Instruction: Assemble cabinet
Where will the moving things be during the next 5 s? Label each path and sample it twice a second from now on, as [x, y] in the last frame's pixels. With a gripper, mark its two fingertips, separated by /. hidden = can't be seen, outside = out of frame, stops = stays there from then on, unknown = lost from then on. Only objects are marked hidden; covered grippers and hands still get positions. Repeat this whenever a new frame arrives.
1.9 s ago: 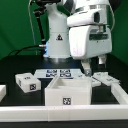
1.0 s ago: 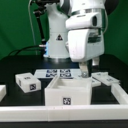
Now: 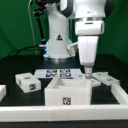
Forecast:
white cabinet body: [69, 92] [69, 92] [69, 92] [69, 92] [69, 92] [69, 92] [69, 91] [69, 91] [71, 92] [77, 93] [86, 95]
gripper: [89, 78]/[90, 73] [86, 77]/[88, 71] [79, 80]/[81, 74] [80, 84]/[83, 77] [80, 88]/[83, 80] [81, 86]/[82, 82] [81, 84]/[82, 84] [81, 84]/[81, 84] [82, 85]/[82, 85] [82, 85]/[82, 85] [89, 87]/[89, 87]

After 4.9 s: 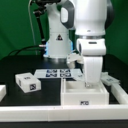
white cabinet body: [84, 95] [91, 95] [98, 94] [101, 94] stops
gripper: [88, 87]/[88, 87] [100, 87]/[100, 87] [102, 87]/[102, 86] [103, 86]/[100, 79] [102, 73]/[99, 67] [103, 74]/[99, 67] [113, 73]/[105, 66] [113, 74]/[104, 67] [111, 75]/[101, 69] [111, 78]/[100, 71] [108, 78]/[101, 73]

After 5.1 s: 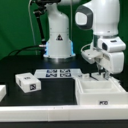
white cabinet door: [105, 79] [105, 78] [105, 77] [104, 72] [101, 69] [94, 70] [94, 72] [96, 72] [97, 72] [98, 73] [99, 73]
gripper: [107, 78]/[102, 74] [105, 76]/[104, 76] [105, 76]/[104, 75] [103, 65]/[102, 64] [99, 67]/[99, 66] [92, 68]/[91, 68] [93, 70]/[92, 69] [94, 69]/[94, 68] [97, 69]/[97, 68] [97, 70]/[97, 69] [98, 70]/[97, 70]

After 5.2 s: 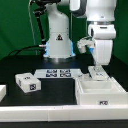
white cabinet door: [99, 73] [100, 73] [100, 73] [101, 75] [102, 76] [104, 79] [106, 83] [108, 86] stops
gripper: [97, 71]/[97, 70] [99, 70]/[99, 70] [99, 70]/[98, 70] [100, 72]/[99, 72] [99, 73]/[99, 72] [102, 76]/[102, 75] [105, 80]/[104, 80] [106, 84]/[106, 83] [106, 83]/[106, 82] [109, 79]/[104, 73] [106, 64]/[100, 58]

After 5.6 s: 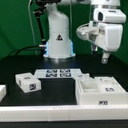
gripper: [103, 62]/[95, 56] [98, 64]/[84, 58] [95, 66]/[81, 59] [93, 68]/[79, 60] [93, 71]/[79, 63] [93, 76]/[79, 67] [92, 77]/[79, 68] [92, 77]/[79, 69] [93, 78]/[79, 70] [93, 79]/[80, 73] [93, 80]/[80, 74]

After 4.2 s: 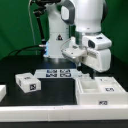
white cabinet door: [87, 80] [87, 80] [87, 80] [86, 79] [86, 78] [84, 70] [83, 70] [82, 69] [81, 69] [80, 69] [82, 70]
gripper: [93, 79]/[80, 71] [93, 80]/[80, 73] [91, 80]/[82, 74] [86, 77]/[85, 77] [86, 77]/[85, 77] [84, 67]/[83, 66] [83, 67]/[82, 66] [82, 65]/[82, 65] [81, 66]/[81, 65] [81, 66]/[81, 65] [82, 66]/[82, 66]

